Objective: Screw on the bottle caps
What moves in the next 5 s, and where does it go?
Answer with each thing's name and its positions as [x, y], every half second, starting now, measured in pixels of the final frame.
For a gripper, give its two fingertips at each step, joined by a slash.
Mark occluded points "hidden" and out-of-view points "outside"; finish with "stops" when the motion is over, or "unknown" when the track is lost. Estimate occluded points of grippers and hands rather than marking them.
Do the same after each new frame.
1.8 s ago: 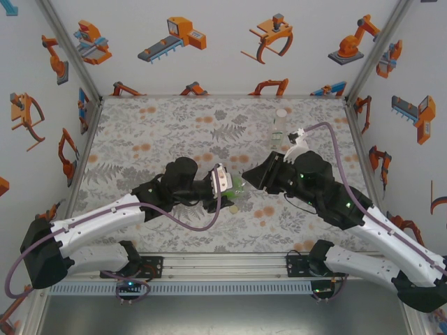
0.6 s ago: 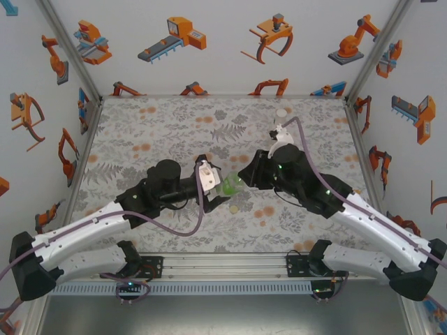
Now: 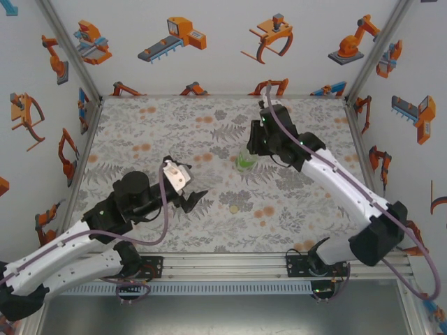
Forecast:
green-labelled bottle: [246, 158] [247, 137] [249, 136] stops
robot's left gripper: [194, 164]/[208, 185] [159, 173]/[177, 190] [151, 182]/[169, 199] [150, 183]/[168, 199] [150, 183]/[168, 199] [149, 182]/[168, 199] [143, 181]/[163, 197] [131, 180]/[153, 194] stops
robot's right gripper: [249, 134]/[258, 133] [247, 112]/[255, 112] [247, 111]/[255, 111] [248, 112]/[256, 112] [246, 112]/[258, 112] [248, 105]/[260, 105] [237, 132]/[248, 129] [207, 174]/[214, 160] [182, 189]/[187, 171] [162, 183]/[167, 164] [157, 181]/[161, 167]

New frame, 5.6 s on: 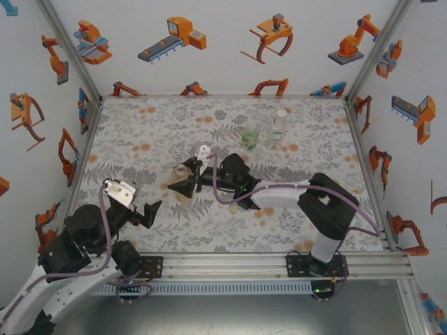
yellow-labelled bottle: [182, 184] [209, 180] [225, 182] [223, 178] [225, 178] [224, 173] [221, 166] [194, 148] [178, 156] [174, 160] [173, 161]
robot's left gripper: [136, 178]/[159, 193] [159, 173]/[181, 192] [199, 171]/[210, 201] [222, 168]/[225, 200] [231, 170]/[231, 196] [234, 173]/[233, 192] [227, 168]/[231, 185] [193, 149]/[202, 162] [175, 154]/[184, 168] [169, 159]/[179, 172] [169, 159]/[179, 172]
robot's right gripper: [169, 178]/[174, 163] [194, 173]/[201, 157] [211, 174]/[219, 158] [218, 170]/[222, 152] [224, 171]/[227, 152] [227, 171]/[230, 152] [234, 172]/[243, 149] [230, 166]/[243, 155] [227, 179]/[240, 174] [226, 193]/[237, 189] [223, 198]/[233, 195]

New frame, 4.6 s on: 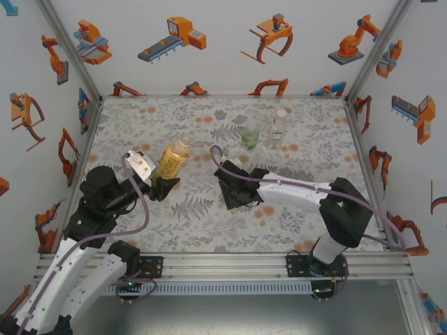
yellow-labelled bottle: [173, 161] [173, 161] [173, 161] [173, 161] [181, 164] [192, 175] [202, 193] [204, 198] [203, 203] [203, 206] [203, 207]
pale yellow cap: [234, 209] hidden hidden hidden hidden hidden [242, 193] [238, 197] [234, 196] [232, 199] [230, 201]
robot's left gripper: [169, 159]/[179, 172] [169, 159]/[179, 172] [169, 159]/[179, 172] [169, 159]/[179, 172] [175, 162]/[184, 175] [191, 171]/[195, 186] [201, 190]/[201, 207] [203, 195]/[202, 211] [204, 200]/[202, 217] stops
robot's right gripper: [226, 195]/[236, 192] [224, 199]/[234, 196] [225, 201]/[234, 198] [226, 201]/[233, 198] [225, 195]/[233, 193] [233, 175]/[239, 172] [240, 188]/[243, 179] [237, 200]/[237, 188] [233, 198]/[232, 186] [231, 202]/[229, 191] [228, 203]/[227, 191]

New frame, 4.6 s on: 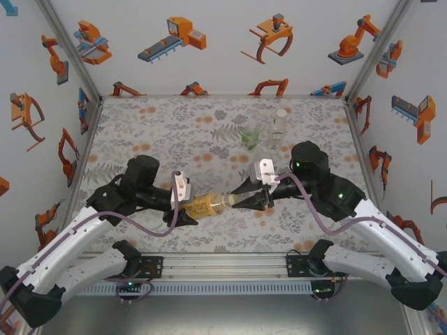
yellow-labelled bottle: [203, 206] [203, 207] [203, 209] [202, 210] [203, 208] [214, 194] [228, 191] [235, 191] [235, 196] [236, 200] [236, 202]
pale yellow cap: [232, 200] [230, 201] [228, 202] [227, 205] [228, 201] [231, 185] [241, 184] [244, 185] [248, 189] [252, 194] [253, 197]
robot's left gripper: [204, 202]/[202, 218] [204, 203]/[202, 219] [203, 205]/[201, 221] [203, 208]/[201, 224] [203, 205]/[201, 221] [211, 191]/[212, 206] [225, 192]/[228, 206] [237, 187]/[239, 202] [238, 191]/[238, 207] [237, 201]/[235, 216] [236, 203]/[234, 219]
robot's right gripper: [231, 203]/[229, 191] [228, 203]/[226, 192] [227, 208]/[224, 196] [226, 211]/[223, 199] [222, 201]/[222, 190] [230, 168]/[235, 167] [246, 170]/[252, 172] [248, 170]/[260, 173] [254, 178]/[264, 167] [254, 204]/[253, 182] [252, 206]/[249, 188]

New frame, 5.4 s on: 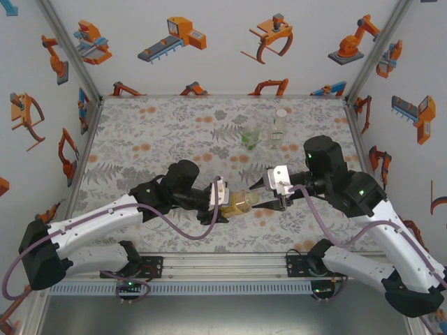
yellow-labelled bottle: [235, 202] [234, 201] [233, 194] [234, 190] [236, 193] [238, 198] [239, 203] [239, 204] [238, 203] [238, 200] [239, 193]
pale yellow cap: [253, 198] [251, 196] [248, 187] [247, 181] [250, 185] [253, 191] [256, 198] [256, 199] [256, 197] [255, 194] [254, 187]
robot's left gripper: [236, 203]/[234, 219] [236, 204]/[234, 220] [231, 191]/[233, 206] [232, 189]/[234, 203] [239, 195]/[239, 211] [239, 202]/[238, 218] [239, 205]/[237, 220] [239, 206]/[237, 221] [239, 205]/[237, 221] [239, 198]/[238, 213] [239, 192]/[240, 207]
robot's right gripper: [249, 206]/[246, 189] [249, 203]/[247, 192] [246, 172]/[251, 169] [255, 167]/[261, 170] [254, 163]/[265, 159] [257, 207]/[259, 184] [254, 208]/[253, 191] [252, 205]/[251, 191] [252, 205]/[251, 193] [251, 185]/[255, 178] [259, 172]/[265, 174]

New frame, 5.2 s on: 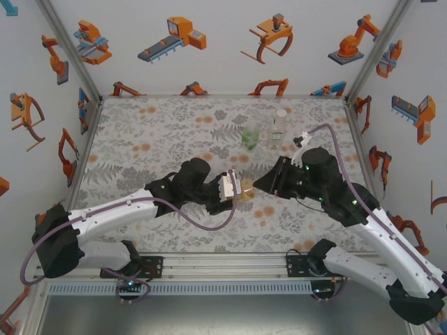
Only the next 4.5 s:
yellow-labelled bottle: [240, 190] [240, 201] [238, 207] [238, 208] [237, 209] [238, 205] [238, 196] [240, 189] [240, 193] [236, 205]
pale yellow cap: [254, 184] [257, 196] [256, 203] [256, 204] [255, 204] [254, 201] [253, 191] [254, 183] [254, 187] [252, 200]
robot's left gripper: [240, 191]/[241, 206] [242, 201]/[240, 216] [237, 208]/[235, 223] [237, 208]/[234, 224] [237, 208]/[234, 224] [237, 209]/[235, 224] [239, 193]/[240, 209] [239, 187]/[241, 202] [240, 192]/[241, 207] [236, 206]/[234, 221]
robot's right gripper: [260, 170]/[267, 173] [259, 186]/[268, 170] [254, 211]/[251, 191] [253, 212]/[250, 196] [251, 211]/[249, 197] [250, 207]/[249, 196] [254, 177]/[259, 174] [261, 168]/[267, 171] [262, 171]/[273, 164] [254, 207]/[254, 184]

